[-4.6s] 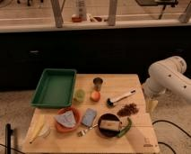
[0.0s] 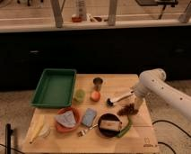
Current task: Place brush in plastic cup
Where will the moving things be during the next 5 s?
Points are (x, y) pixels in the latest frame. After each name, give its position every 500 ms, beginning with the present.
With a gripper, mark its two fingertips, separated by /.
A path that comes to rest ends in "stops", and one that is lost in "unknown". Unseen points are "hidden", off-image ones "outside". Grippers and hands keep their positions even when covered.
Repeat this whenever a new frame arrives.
robot's right gripper: (136, 108)/(131, 91) (134, 106)/(128, 89) (131, 104)/(123, 87) (129, 102)/(120, 86) (128, 102)/(119, 87) (127, 102)/(119, 89) (123, 99)/(121, 94) (124, 97)/(124, 96) (124, 95)/(124, 94) stops

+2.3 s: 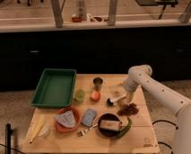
white dish brush with dark bristles: (120, 98) (120, 98) (120, 98) (120, 98) (120, 98) (120, 98) (120, 98) (119, 97) (118, 97) (117, 97) (116, 96)
robot's right gripper: (128, 102)/(119, 87) (124, 100)/(119, 92) (123, 97)/(122, 96) (124, 96)/(124, 95) (123, 94)/(123, 93) (124, 95)/(123, 94) (123, 95)/(122, 94) (122, 96)/(121, 95) (121, 97)/(121, 96) stops

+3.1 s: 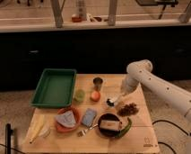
white dish brush with dark bristles: (120, 98) (119, 97) (118, 97) (116, 97) (115, 96) (114, 96) (113, 96) (112, 95) (111, 95) (109, 95) (108, 94)
robot's right gripper: (123, 96)/(122, 95) (122, 96)/(121, 96) (121, 97)/(120, 96) (121, 97)/(120, 96) (120, 98)/(120, 97) (120, 98)/(119, 97) (119, 98)/(118, 97) (117, 97)/(116, 96) (115, 96)/(114, 95) (113, 95)/(112, 94) (111, 93)/(110, 92)

